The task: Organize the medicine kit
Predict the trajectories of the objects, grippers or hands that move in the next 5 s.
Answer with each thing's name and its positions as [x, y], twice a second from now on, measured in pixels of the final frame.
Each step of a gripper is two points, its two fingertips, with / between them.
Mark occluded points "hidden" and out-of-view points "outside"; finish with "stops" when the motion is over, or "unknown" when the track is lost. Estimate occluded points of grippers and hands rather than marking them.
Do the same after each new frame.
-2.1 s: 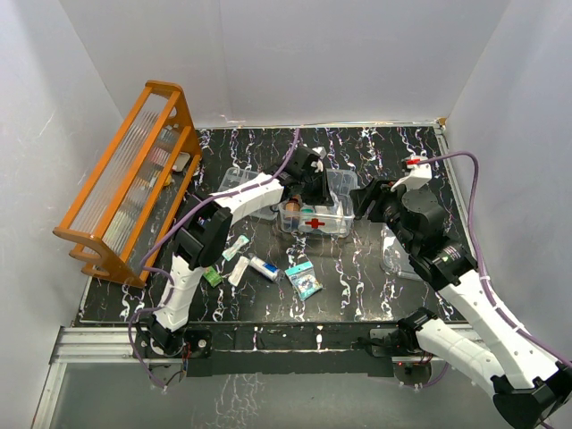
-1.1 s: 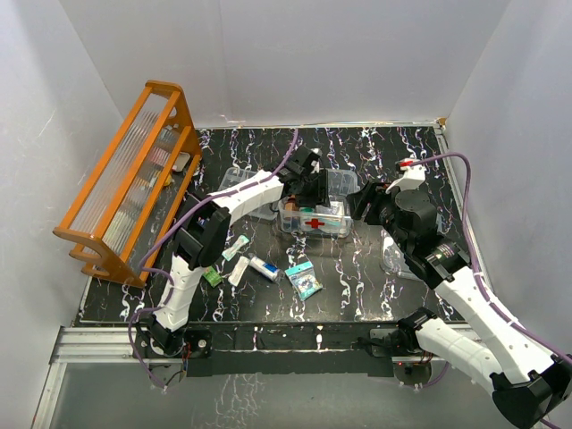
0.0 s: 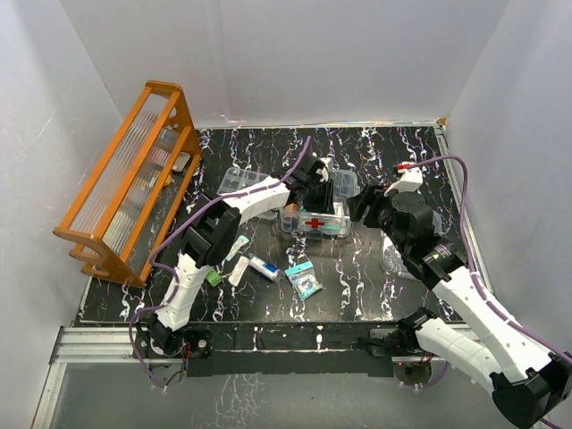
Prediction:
teal-topped plastic packet: [304, 280] [304, 280] [304, 280] [304, 280] [304, 280] [303, 279] [303, 273] [304, 232] [318, 196] [328, 196] [330, 209]
robot's left gripper: [327, 215]/[334, 215] [328, 212]/[337, 214] [310, 187]/[321, 190] [253, 209]/[267, 210] [243, 197]/[259, 196] [245, 200]/[261, 198] [246, 201]/[264, 199] [234, 195]/[253, 192] [219, 197]/[238, 194] stops
robot's right gripper: [349, 198]/[370, 200] [350, 199]/[371, 201] [334, 218]/[354, 218] [308, 251]/[326, 247] [310, 278]/[326, 273] [309, 280]/[320, 276] [313, 275]/[317, 273] [312, 247]/[317, 246] [325, 188]/[330, 188] [335, 200]/[339, 200] [333, 210]/[337, 209]

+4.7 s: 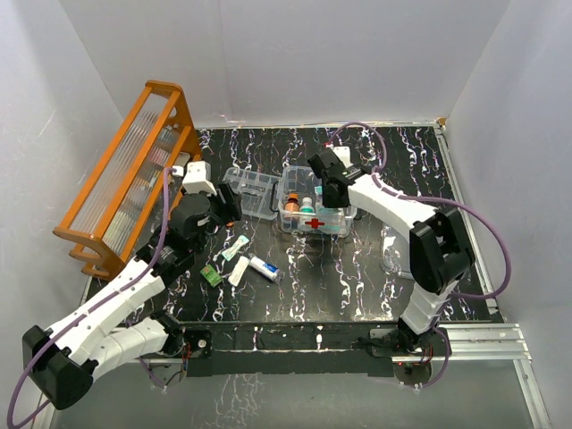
teal-topped plastic packet: [329, 202] [331, 214] [331, 216] [332, 216] [334, 213] stops
robot's left gripper: [219, 196]/[239, 194] [220, 197]/[241, 195] [221, 198]/[242, 196] [221, 198]/[242, 196] [225, 215]/[249, 212] [198, 209]/[222, 200] [192, 206]/[216, 195] [192, 207]/[217, 197] [192, 207]/[217, 197] [184, 195]/[210, 184] [202, 197]/[228, 189]
robot's right gripper: [334, 204]/[338, 204] [333, 210]/[337, 210] [333, 214]/[340, 213] [328, 195]/[341, 196] [302, 222]/[322, 220] [270, 261]/[290, 252] [260, 262]/[273, 253] [259, 267]/[269, 259] [265, 267]/[269, 262] [273, 198]/[279, 193] [300, 185]/[304, 179]

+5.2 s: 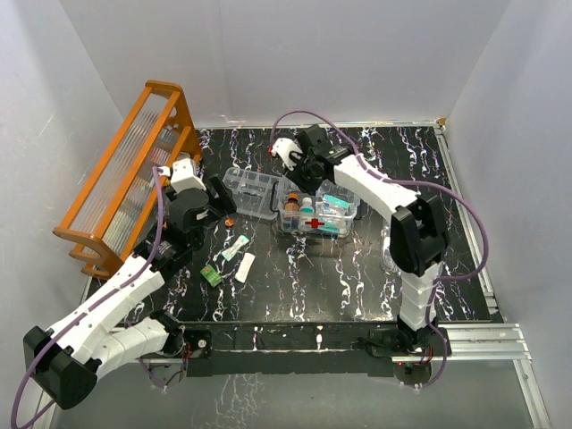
clear first-aid box with red cross: [318, 201] [318, 201] [318, 198] [318, 198] [318, 198] [318, 198] [318, 198] [318, 198] [318, 198] [320, 194] [327, 185]
teal-topped plastic packet: [334, 211] [334, 211] [334, 208] [334, 208] [334, 208] [334, 208] [334, 208] [334, 208] hidden [337, 205] [343, 196]
robot's left gripper: [203, 197]/[229, 189] [204, 198]/[230, 189] [204, 198]/[230, 189] [204, 198]/[230, 190] [204, 198]/[230, 190] [207, 199]/[232, 191] [207, 199]/[233, 191] [226, 201]/[252, 201] [227, 211]/[254, 211] [214, 223]/[245, 218] [218, 244]/[246, 237]
robot's right gripper: [302, 190]/[306, 184] [308, 189]/[311, 182] [302, 192]/[311, 178] [301, 189]/[305, 187] [293, 191]/[297, 189] [290, 198]/[294, 195] [291, 181]/[300, 179] [312, 189]/[327, 187] [287, 241]/[306, 235] [277, 220]/[297, 220] [293, 202]/[313, 206]

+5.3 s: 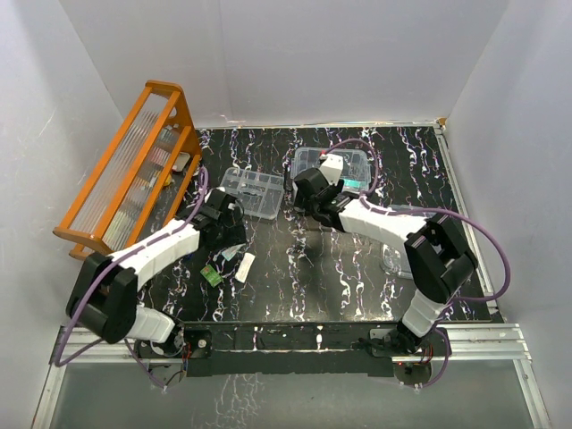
teal and white sachet: [235, 248] [234, 248] [239, 236] [256, 209] [267, 199] [272, 200] stops
white plaster strip: [245, 267] [245, 267] [245, 267] [245, 267] [245, 267] [245, 267] [245, 267] [245, 267] [245, 267] [246, 263] [256, 233]
robot's left gripper: [222, 245]/[242, 240] [229, 250]/[236, 250] [235, 244]/[236, 244] [260, 194]/[261, 195] [266, 202]/[268, 202] [268, 203]/[274, 204] [262, 202]/[273, 203] [237, 256]/[251, 257] [239, 268]/[245, 269] [241, 267]/[242, 267] [250, 230]/[251, 230]
robot's right gripper: [304, 196]/[324, 201] [302, 206]/[321, 208] [305, 205]/[323, 207] [312, 204]/[331, 208] [315, 207]/[334, 211] [315, 207]/[334, 211] [315, 209]/[335, 213] [317, 212]/[337, 217] [325, 212]/[345, 217] [328, 212]/[348, 218] [334, 209]/[354, 215]

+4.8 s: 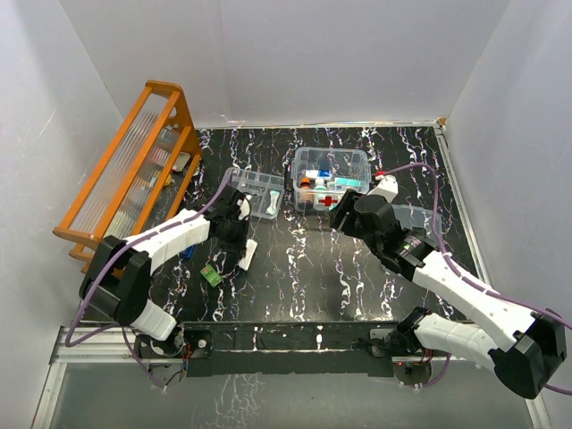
white plaster strip: [248, 255] [265, 208] [272, 199] stops
robot's left gripper: [244, 254]/[245, 254] [262, 209]/[263, 209] [268, 198]/[269, 198] [264, 204]/[268, 205] [252, 198]/[265, 200] [214, 224]/[230, 221] [220, 225]/[234, 222] [224, 224]/[234, 222] [223, 224]/[232, 222] [222, 222]/[229, 221] [220, 184]/[227, 183]
robot's right gripper: [331, 211]/[351, 217] [336, 208]/[355, 214] [341, 207]/[361, 213] stops

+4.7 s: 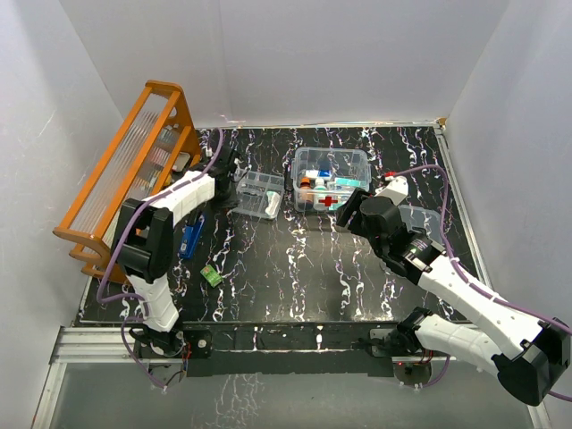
white plaster strip: [273, 203] [273, 203] [274, 203] [278, 196] stops
small green box: [211, 275] [211, 275] [211, 275] [211, 275] [211, 275] [211, 275] [211, 275] [211, 275] [218, 280] [226, 282] [228, 282]
robot's left gripper: [221, 208]/[228, 207] [222, 181]/[229, 180] [228, 180]/[234, 179] [227, 184]/[237, 183] [222, 186]/[234, 184] [202, 230]/[221, 225] [200, 260]/[226, 253] [201, 268]/[226, 261] [208, 276]/[228, 268] [216, 285]/[238, 277] [216, 287]/[242, 279]
robot's right gripper: [340, 208]/[361, 215] [341, 207]/[362, 214] [343, 208]/[363, 215] [343, 209]/[363, 216] [342, 209]/[363, 216] [338, 210]/[359, 216] [332, 213]/[352, 219] [328, 215]/[347, 221] stops

